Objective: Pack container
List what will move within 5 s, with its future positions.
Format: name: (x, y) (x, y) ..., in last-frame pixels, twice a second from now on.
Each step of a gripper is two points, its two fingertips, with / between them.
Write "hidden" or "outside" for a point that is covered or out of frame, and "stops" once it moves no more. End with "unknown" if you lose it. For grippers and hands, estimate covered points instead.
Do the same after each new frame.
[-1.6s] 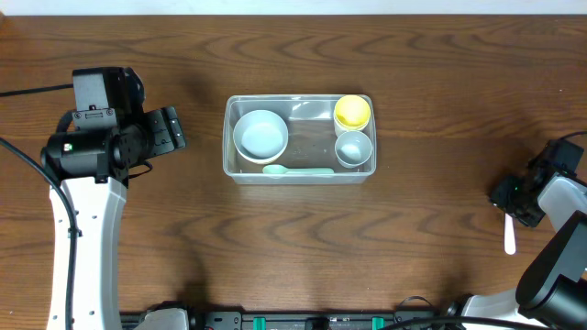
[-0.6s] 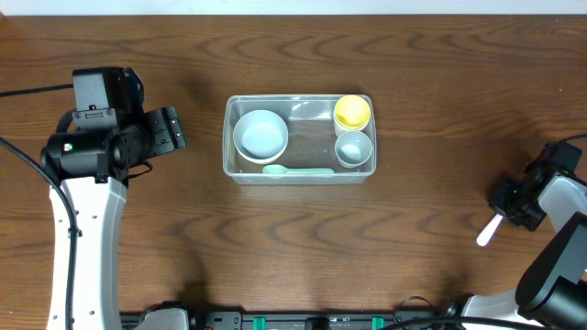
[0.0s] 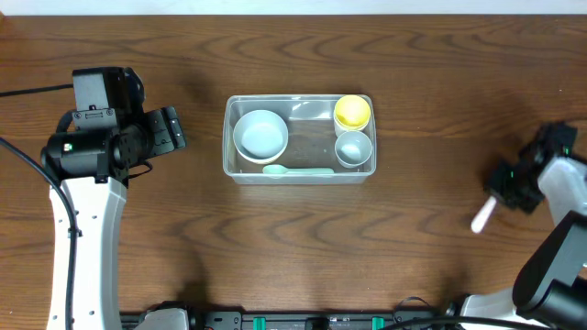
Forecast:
white plastic fork: (493, 200) hidden hidden (309, 165) (308, 177) (308, 179) (308, 179) (308, 180) (307, 183) (305, 186) (307, 188)
yellow cup: (351, 114) hidden hidden (351, 114) (351, 114) (351, 114) (351, 114) (352, 115) (354, 120) (356, 125) (357, 127)
robot's right gripper: (494, 190)/(497, 192) (379, 109)/(382, 108) (302, 133)/(303, 130) (297, 148)/(298, 145) (296, 160)/(299, 147) (301, 131)/(303, 126) (306, 141)/(306, 141) (310, 154)/(310, 154) (313, 167)/(315, 167) (314, 177)/(315, 177) (317, 160)/(318, 160)

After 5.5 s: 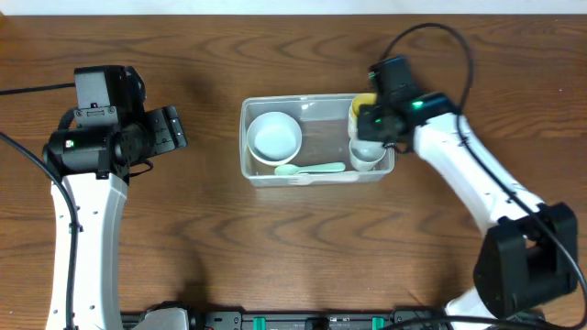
robot's left gripper: (136, 142)/(177, 127) (136, 142)/(177, 127) (133, 143)/(181, 125) (131, 136)/(181, 122) (131, 138)/(181, 124) (132, 141)/(181, 127) (129, 144)/(180, 130) (127, 195)/(182, 185) (134, 213)/(187, 203) stops
robot's right gripper: (372, 125)/(374, 125) (380, 124)/(382, 124) (437, 89)/(488, 101) (471, 96)/(520, 111) (377, 104)/(406, 99) (371, 108)/(407, 107) (456, 96)/(509, 111) (457, 159)/(509, 179) (451, 191)/(500, 211) (447, 192)/(496, 211) (454, 176)/(505, 193)

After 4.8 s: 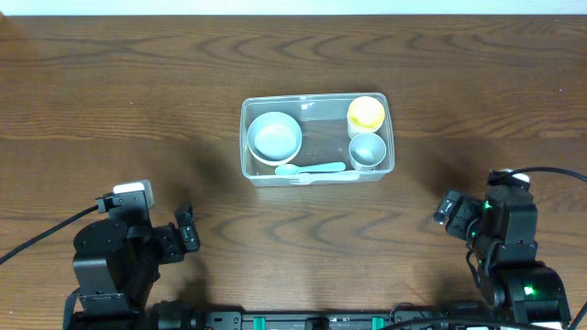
robot's left gripper: (136, 213)/(189, 204) (136, 213)/(189, 204) (136, 213)/(189, 204) (136, 213)/(189, 204) (136, 213)/(189, 204) (136, 213)/(189, 204) (137, 222)/(189, 213) (147, 197)/(194, 190) (149, 190)/(196, 184) stops
robot's right gripper: (448, 190)/(497, 209) (463, 172)/(514, 185) (457, 171)/(506, 181) (435, 181)/(484, 186) stops

